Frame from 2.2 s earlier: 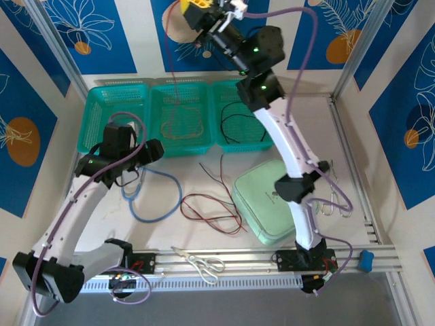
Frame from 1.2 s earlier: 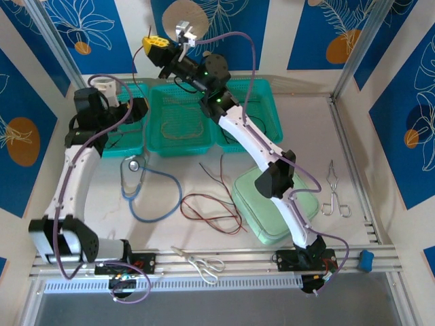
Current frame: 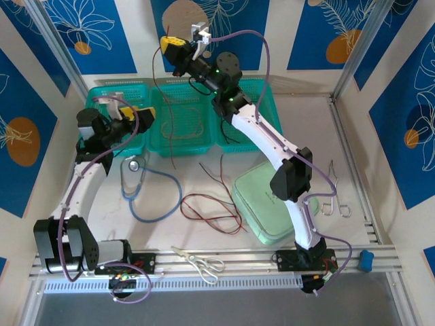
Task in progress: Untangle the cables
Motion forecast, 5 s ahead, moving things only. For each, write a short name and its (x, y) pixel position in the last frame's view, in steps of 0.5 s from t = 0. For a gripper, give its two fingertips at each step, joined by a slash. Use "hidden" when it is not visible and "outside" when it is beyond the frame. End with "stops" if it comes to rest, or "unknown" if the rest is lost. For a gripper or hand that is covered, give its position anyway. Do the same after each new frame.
red cable: (164, 98) (159, 102) (138, 83) (122, 71) (118, 89) (114, 107) (110, 119) (109, 116) stops
robot's left gripper: (138, 109)/(153, 109) (163, 97)/(166, 97) (151, 82)/(151, 82) (120, 54)/(121, 54) (117, 101)/(117, 101) (121, 120)/(122, 120) (119, 130)/(120, 130) (114, 133)/(130, 127) (110, 120)/(132, 114) (130, 115)/(156, 115) (143, 161)/(167, 158)
robot's right gripper: (163, 40)/(163, 40) (159, 44)/(159, 44) (180, 50)/(196, 41) (226, 81)/(242, 73) (228, 92)/(245, 83) (228, 94)/(245, 86) (228, 97)/(245, 89) (232, 97)/(250, 90) (237, 100)/(255, 96) (237, 116)/(256, 119) (215, 175)/(227, 168)

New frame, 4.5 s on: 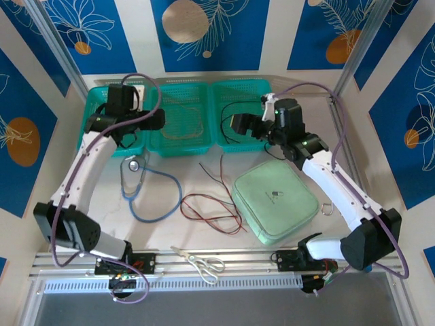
red cable: (220, 206) (220, 206) (220, 206) (220, 206) (221, 206) (219, 200) (217, 195) (212, 183) (208, 171) (208, 169) (207, 168)
black cable: (222, 203) (222, 203) (222, 203) (222, 203) (222, 203) (219, 202) (217, 200) (210, 192) (203, 183) (202, 180) (201, 178)
robot's left gripper: (133, 117)/(158, 117) (142, 162)/(167, 159) (135, 188)/(157, 179) (133, 201)/(154, 190) (134, 204)/(153, 193) (134, 203)/(153, 193) (141, 191)/(158, 182) (149, 184)/(166, 176) (160, 175)/(175, 166) (170, 188)/(185, 178) (185, 188)/(192, 181)
robot's right gripper: (235, 120)/(254, 122) (213, 178)/(224, 170) (192, 196)/(195, 186) (189, 207)/(192, 200) (188, 206)/(190, 202) (188, 204)/(188, 204) (188, 181)/(188, 181) (192, 150)/(192, 149) (195, 134)/(195, 134) stops

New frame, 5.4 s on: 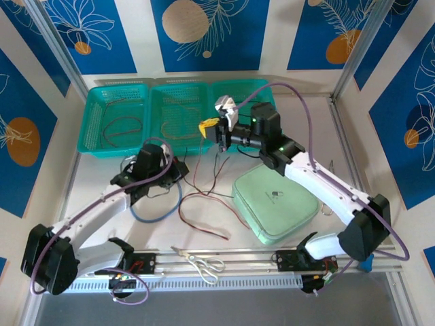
red cable: (207, 167) (202, 152) (198, 137) (203, 111) (216, 101) (232, 104) (246, 118) (278, 122) (305, 125) (294, 127) (291, 127)
black cable: (200, 176) (191, 155) (181, 133) (170, 100) (155, 102) (148, 119) (144, 136) (123, 144) (114, 144) (173, 121) (217, 93)
robot's left gripper: (188, 170)/(189, 170) (181, 128)/(181, 128) (175, 109)/(175, 109) (167, 79)/(167, 79) (128, 84)/(128, 84) (110, 110)/(110, 110) (100, 124)/(101, 124) (85, 135)/(85, 134) (99, 126)/(100, 126) (160, 91)/(160, 90) (204, 55)/(205, 55)
robot's right gripper: (202, 126)/(202, 126) (225, 101)/(225, 101) (244, 90)/(244, 90) (261, 83)/(261, 83) (291, 76)/(291, 76) (325, 71)/(325, 71) (342, 70)/(342, 70) (360, 73)/(360, 73) (347, 72)/(348, 72) (342, 65)/(342, 65) (336, 68)/(336, 68)

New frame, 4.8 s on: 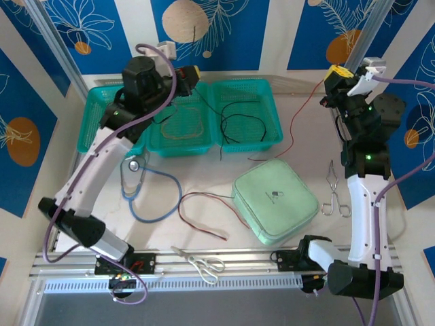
red cable: (292, 127) (289, 127) (287, 128) (285, 129) (280, 128) (272, 127) (265, 125) (246, 116) (224, 104) (213, 103) (214, 105)
black cable: (208, 102) (230, 80) (249, 100) (251, 125) (248, 128) stops
robot's left gripper: (197, 70)/(197, 70) (213, 19)/(214, 19) (240, 82)/(241, 82) (238, 117)/(238, 117) (232, 120)/(235, 120) (226, 113)/(242, 113) (213, 105)/(231, 105) (188, 130)/(207, 129) (182, 137)/(201, 140) (198, 121)/(213, 130) (219, 111)/(219, 112)
robot's right gripper: (335, 68)/(335, 68) (335, 69)/(335, 69) (330, 70)/(330, 70) (327, 71)/(327, 71) (325, 72)/(325, 72) (317, 73)/(317, 73) (299, 69)/(299, 69) (265, 44)/(266, 44) (227, 29)/(227, 29) (224, 31)/(224, 31) (231, 34)/(231, 34)

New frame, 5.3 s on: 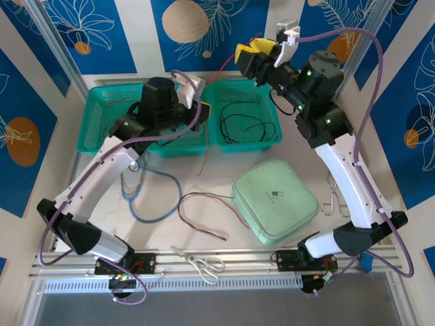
red cable: (210, 95) (153, 77) (124, 76) (115, 86) (115, 102) (118, 120) (120, 123) stops
robot's left gripper: (208, 107)/(209, 107) (145, 68)/(146, 68) (113, 52)/(114, 52) (99, 69)/(99, 69) (109, 113)/(109, 113) (116, 133)/(116, 133) (112, 134)/(127, 127) (106, 121)/(127, 114) (155, 138)/(176, 139) (192, 181)/(208, 192) (211, 193)/(221, 209)
robot's right gripper: (239, 46)/(252, 42) (269, 65)/(287, 61) (267, 77)/(283, 74) (267, 79)/(282, 76) (266, 82)/(281, 80) (265, 83)/(281, 80) (264, 87)/(279, 84) (256, 94)/(271, 92) (234, 146)/(248, 143) (261, 131)/(274, 132) (270, 129)/(283, 131)

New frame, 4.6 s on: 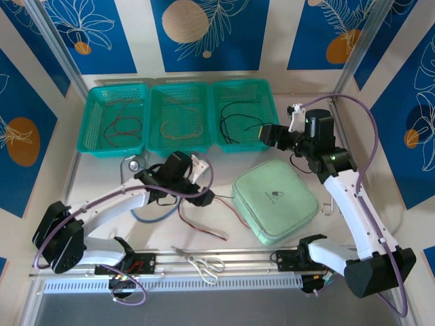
red cable: (207, 214) (207, 214) (207, 215) (208, 214) (210, 213) (209, 188) (203, 163) (205, 157) (207, 156) (210, 150) (212, 137)
black cable: (199, 211) (199, 211) (199, 211) (199, 210) (199, 208) (198, 180) (192, 152) (195, 144) (196, 142) (199, 135) (202, 120)
robot's left gripper: (196, 184)/(211, 196) (214, 193)/(223, 209) (223, 193)/(228, 206) (228, 200)/(228, 201) (225, 187)/(225, 187) (217, 149)/(217, 149) (212, 121)/(212, 122) (213, 112)/(213, 112) (210, 108)/(215, 112) (170, 94)/(191, 104) (170, 135)/(190, 140)
robot's right gripper: (262, 131)/(276, 132) (273, 129)/(286, 131) (278, 127)/(291, 130) (278, 127)/(291, 130) (273, 128)/(286, 130) (251, 134)/(260, 131) (225, 140)/(229, 129) (204, 136)/(205, 124) (201, 125)/(201, 125) (207, 114)/(207, 114) (210, 97)/(210, 97)

